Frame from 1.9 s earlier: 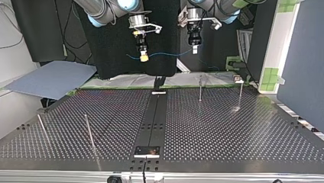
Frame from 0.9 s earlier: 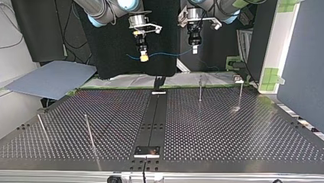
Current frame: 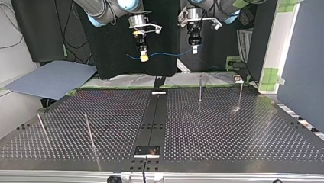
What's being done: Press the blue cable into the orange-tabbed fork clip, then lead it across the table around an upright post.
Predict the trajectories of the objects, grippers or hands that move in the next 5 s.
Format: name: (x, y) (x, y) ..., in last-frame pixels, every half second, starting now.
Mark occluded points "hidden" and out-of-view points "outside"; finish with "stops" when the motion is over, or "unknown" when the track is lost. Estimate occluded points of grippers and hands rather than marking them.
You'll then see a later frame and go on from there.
blue cable: (165, 54) (165, 54) (165, 54) (165, 54) (165, 53) (166, 51) (167, 49) (167, 49) (168, 44) (170, 46) (171, 49)
robot's left gripper: (195, 53) (195, 53) (195, 53) (195, 53) (195, 53) (195, 53) (195, 53) (193, 51) (195, 49) (202, 44) (204, 47)
robot's right gripper: (145, 58) (145, 58) (145, 58) (145, 58) (145, 58) (147, 54) (147, 51) (147, 51) (148, 47) (149, 44) (150, 51)

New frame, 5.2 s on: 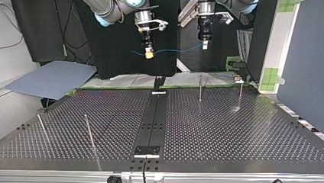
blue cable: (172, 50) (175, 57) (176, 63) (177, 68) (178, 72) (180, 73) (181, 73) (181, 74) (181, 76) stops
robot's left gripper: (205, 49) (208, 55) (212, 64) (212, 65) (210, 69) (214, 74) (214, 76) (214, 77) (214, 78) (215, 75) (217, 77)
robot's right gripper: (150, 55) (154, 61) (150, 65) (151, 67) (154, 72) (153, 72) (153, 73) (153, 73) (153, 75) stops

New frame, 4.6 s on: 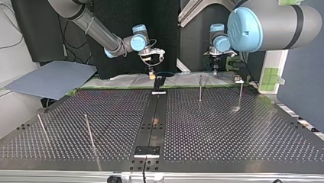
robot's left gripper: (215, 74) (217, 78) (218, 80) (217, 78) (217, 77) (216, 78) (214, 77) (215, 79) (215, 76) (216, 81) (215, 82)

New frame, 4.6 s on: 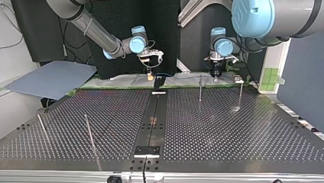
blue cable: (183, 78) (183, 78) (183, 78) (183, 78) (182, 78) (182, 78) (180, 78) (179, 80) (178, 83) (180, 83) (181, 82)
robot's left gripper: (216, 81) (215, 82) (215, 83) (216, 83) (216, 81) (214, 80) (213, 84) (213, 89) (212, 91) (214, 86) (214, 79)
robot's right gripper: (151, 77) (151, 77) (151, 76) (151, 76) (151, 76) (150, 78) (148, 81) (145, 85) stops

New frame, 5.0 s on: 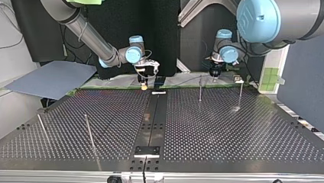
robot's left gripper: (214, 79) (213, 74) (213, 67) (212, 70) (203, 69) (202, 65) (202, 68) (199, 71) (194, 74) (190, 76) (190, 80)

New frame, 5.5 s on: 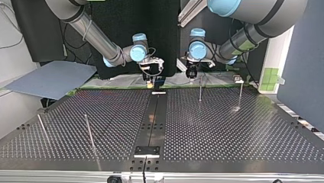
robot's left gripper: (190, 82) (191, 82) (193, 82) (191, 82) (188, 85) (185, 84) (182, 84) (183, 82) (181, 84) (178, 88) (177, 94)
robot's right gripper: (150, 84) (150, 84) (150, 84) (150, 84) (150, 84) (151, 84) (150, 84) (150, 84) (150, 84) (149, 90) (145, 98)

